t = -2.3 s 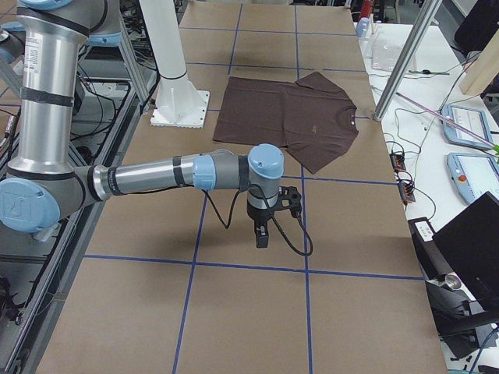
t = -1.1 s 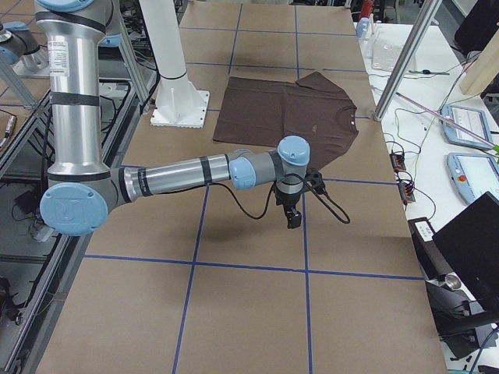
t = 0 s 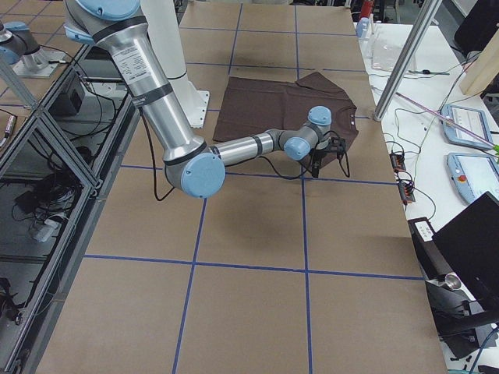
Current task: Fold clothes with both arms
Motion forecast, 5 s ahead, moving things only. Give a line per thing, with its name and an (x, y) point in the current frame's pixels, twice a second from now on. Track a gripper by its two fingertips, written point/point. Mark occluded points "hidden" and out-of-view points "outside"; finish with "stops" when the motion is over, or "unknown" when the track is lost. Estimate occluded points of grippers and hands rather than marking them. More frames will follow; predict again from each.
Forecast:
robot's left gripper: outside/(281, 2) outside/(281, 2) outside/(282, 2) outside/(282, 2) outside/(282, 2) outside/(282, 1) outside/(282, 1) outside/(282, 1) outside/(283, 2) outside/(285, 1) (295, 6)/(292, 9)
robot's right gripper: (318, 163)/(315, 177) (316, 166)/(314, 178) (314, 167)/(312, 176) (313, 166)/(312, 172) (312, 159)/(312, 159) (318, 127)/(317, 128) (318, 117)/(317, 118) (326, 89)/(325, 102) (356, 47)/(358, 66) (361, 35)/(362, 56) (354, 36)/(354, 57)

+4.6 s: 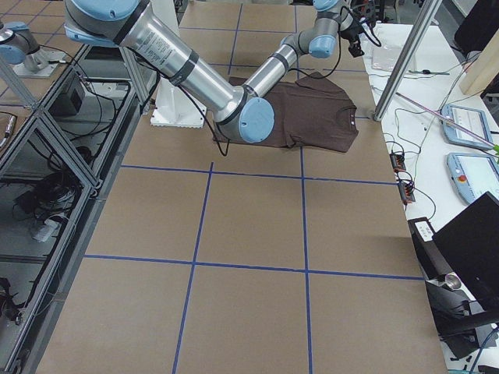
robot's left gripper: outside/(285, 1) (297, 9)/(293, 11) (310, 31)/(308, 34) (318, 57)/(318, 63) (317, 67)/(318, 73) (314, 72)/(315, 77) (314, 72)/(314, 77) (314, 74)/(315, 76) (316, 75)/(316, 75) (315, 87)/(316, 87) (318, 94)/(318, 94)
robot's right gripper: (361, 34)/(362, 55) (350, 40)/(349, 61) (328, 60)/(328, 80) (320, 64)/(319, 83) (317, 64)/(316, 84) (317, 67)/(316, 87) (320, 78)/(319, 98) (319, 80)/(318, 100) stops

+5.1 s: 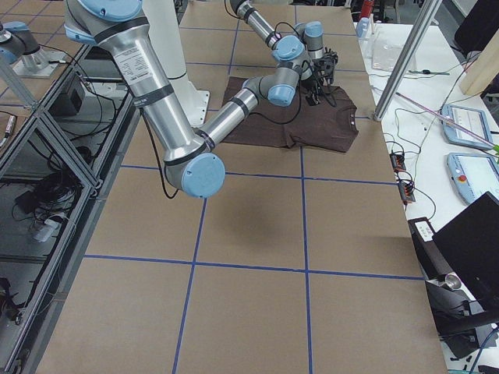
robot's left gripper: (318, 94)/(318, 94) (315, 91)/(316, 92) (291, 78)/(293, 80) (283, 74)/(285, 76) (283, 75)/(285, 77) (283, 74)/(285, 76) (283, 74)/(285, 76) (283, 74)/(285, 76) (282, 72)/(284, 74) (260, 61)/(262, 64) (240, 66)/(243, 71)
robot's right gripper: (320, 83)/(318, 103) (315, 84)/(313, 104) (273, 103)/(266, 121) (236, 120)/(226, 133) (218, 130)/(207, 140) (216, 135)/(206, 144) (218, 137)/(209, 145) (217, 139)/(214, 141) (218, 136)/(217, 136) (223, 132)/(222, 133) (224, 133)/(224, 134)

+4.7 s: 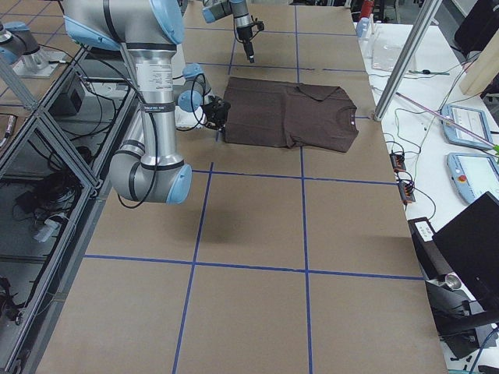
brown T-shirt: (287, 115) (287, 115) (287, 115) (287, 115) (287, 115) (287, 115) (287, 115) (283, 114) (276, 111) (275, 110) (285, 110)
robot's left gripper: (249, 61)/(252, 65) (237, 69)/(240, 75) (232, 75)/(234, 80) (231, 77)/(233, 81) (231, 78)/(232, 81) (231, 78)/(232, 81) (231, 79)/(231, 79) (225, 75)/(225, 75) (216, 62)/(216, 62) (225, 59)/(225, 59) (268, 63)/(268, 64)
robot's right gripper: (224, 133)/(223, 133) (224, 134)/(224, 134) (224, 135)/(224, 135) (224, 134)/(224, 134) (224, 134)/(224, 134) (224, 133)/(224, 134) (224, 134)/(224, 134) (221, 131)/(220, 131) (211, 125)/(211, 125) (232, 115)/(232, 115) (272, 117)/(272, 117)

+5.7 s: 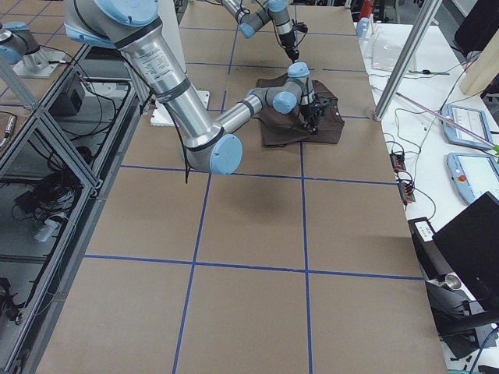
robot's left gripper: (295, 68)/(295, 68) (298, 70)/(298, 70) (302, 71)/(302, 71) (305, 72)/(305, 72) (309, 69)/(309, 69) stops
robot's right gripper: (316, 133)/(316, 133) (323, 135)/(323, 135) (326, 137)/(326, 137) (327, 136)/(327, 137) (330, 136)/(330, 137) (331, 137)/(330, 138) (334, 133)/(331, 138) (322, 126)/(318, 134) (296, 130)/(290, 139) (287, 136)/(280, 145) (283, 138)/(277, 146)

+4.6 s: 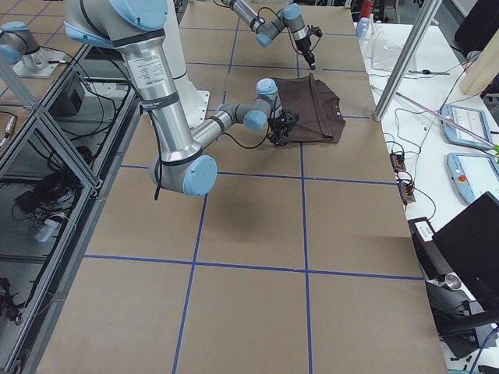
brown T-shirt: (304, 110) (304, 110) (304, 110) (291, 114) (267, 121) (232, 130) stops
robot's left gripper: (311, 70)/(312, 71) (311, 69)/(313, 71) (311, 69)/(312, 70) (311, 69)/(312, 70) (311, 68)/(313, 70) (308, 67)/(310, 68) (289, 64)/(292, 64) (262, 71)/(267, 71) (247, 85)/(252, 88) (245, 90)/(249, 94) (244, 91)/(248, 95)
robot's right gripper: (286, 137)/(279, 145) (283, 139)/(277, 146) (279, 142)/(279, 142) (272, 131)/(272, 131) (215, 114)/(214, 115) (189, 115)/(183, 121) (219, 109)/(207, 121) (249, 103)/(236, 116) (258, 104)/(246, 117) (266, 103)/(254, 115) (269, 102)/(256, 115)

